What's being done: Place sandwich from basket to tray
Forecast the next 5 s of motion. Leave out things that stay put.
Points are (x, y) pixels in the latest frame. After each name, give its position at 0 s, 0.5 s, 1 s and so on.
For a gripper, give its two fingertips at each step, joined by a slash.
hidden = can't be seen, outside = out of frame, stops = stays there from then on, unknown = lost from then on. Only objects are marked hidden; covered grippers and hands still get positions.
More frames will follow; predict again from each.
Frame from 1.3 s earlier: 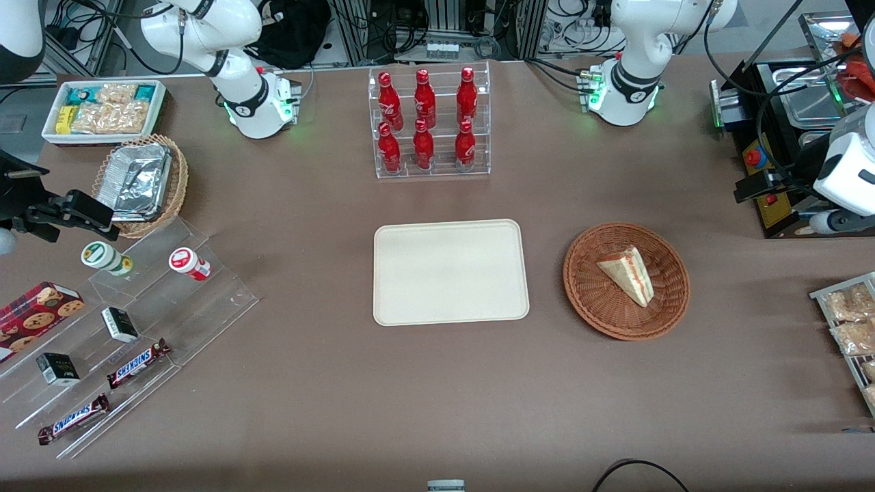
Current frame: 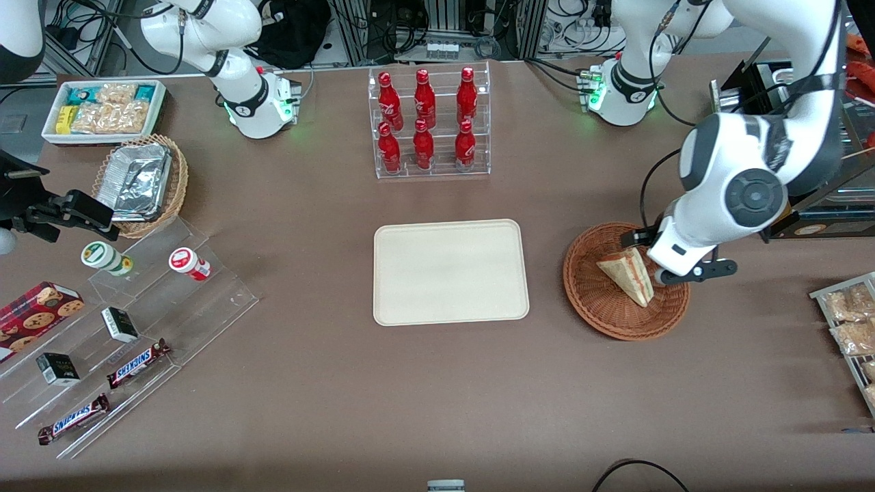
triangular sandwich: (628, 273) (628, 273) (628, 273) (628, 271) (630, 269) (620, 268) (590, 268) (542, 270) (492, 270) (467, 268) (457, 267)
gripper: (632, 243)/(674, 235) (617, 266)/(651, 250) (620, 273)/(647, 251) (619, 274)/(640, 253) (626, 264)/(633, 256) (630, 256)/(638, 249) (592, 250)/(598, 248) (540, 243)/(546, 242) (479, 247)/(485, 246) (458, 253)/(463, 252) (450, 250)/(458, 248)

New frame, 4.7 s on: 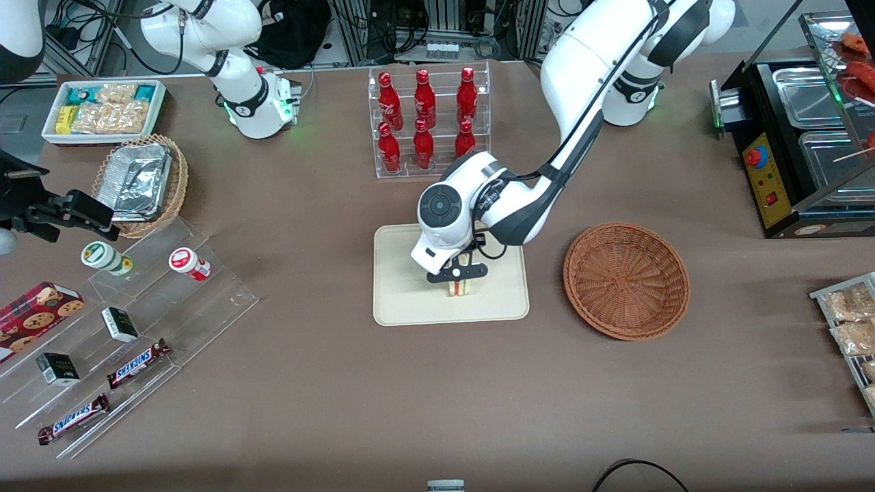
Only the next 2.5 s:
gripper: (457, 252)/(462, 252) (443, 252)/(460, 249) (440, 249)/(479, 242) (486, 247)/(527, 235) (554, 260)/(597, 246) (614, 244)/(661, 235)

